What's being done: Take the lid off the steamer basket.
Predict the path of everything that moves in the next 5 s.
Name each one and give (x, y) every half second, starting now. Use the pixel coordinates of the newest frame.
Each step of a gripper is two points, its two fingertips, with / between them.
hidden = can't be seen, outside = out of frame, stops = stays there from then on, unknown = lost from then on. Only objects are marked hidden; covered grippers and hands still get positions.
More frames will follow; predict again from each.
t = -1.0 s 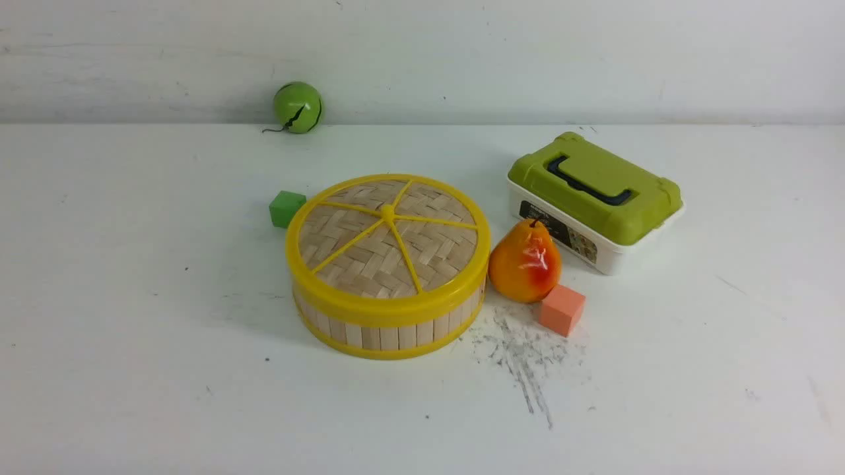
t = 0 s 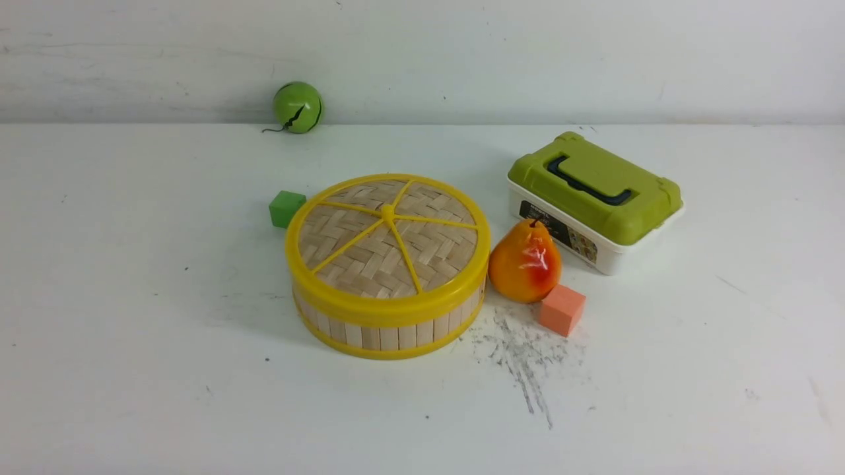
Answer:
yellow-rimmed woven steamer lid: (388, 245) (388, 245) (388, 245) (388, 245) (388, 245) (388, 245) (388, 245) (388, 245) (388, 245) (388, 245) (382, 184)
robot's left gripper: outside outside outside outside outside outside (242, 208)/(242, 208) (354, 166)/(357, 166) (369, 201)/(410, 208) (386, 213)/(403, 216) (388, 157)/(400, 159)

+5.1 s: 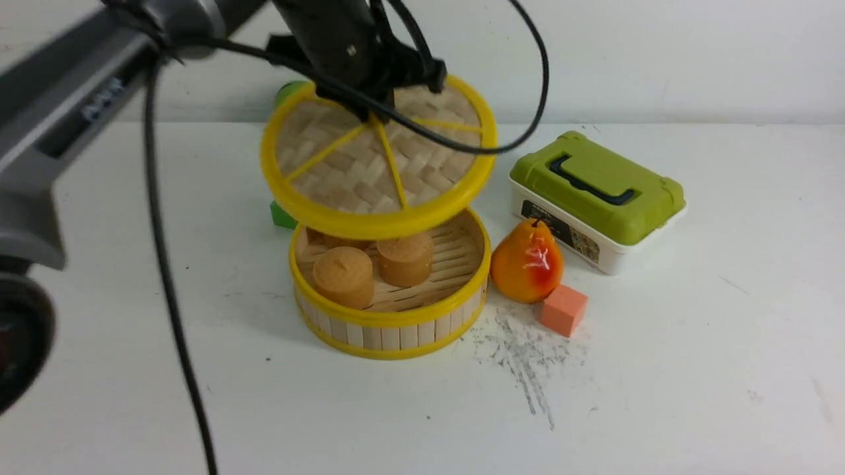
yellow-rimmed woven steamer lid: (379, 153) (210, 123) (129, 302) (161, 323) (174, 331) stops
robot's left gripper: (370, 110)/(383, 112) (58, 57)/(77, 59) (116, 268)/(129, 266) (158, 297)/(189, 286) (77, 106)/(77, 106) outside outside outside outside stops

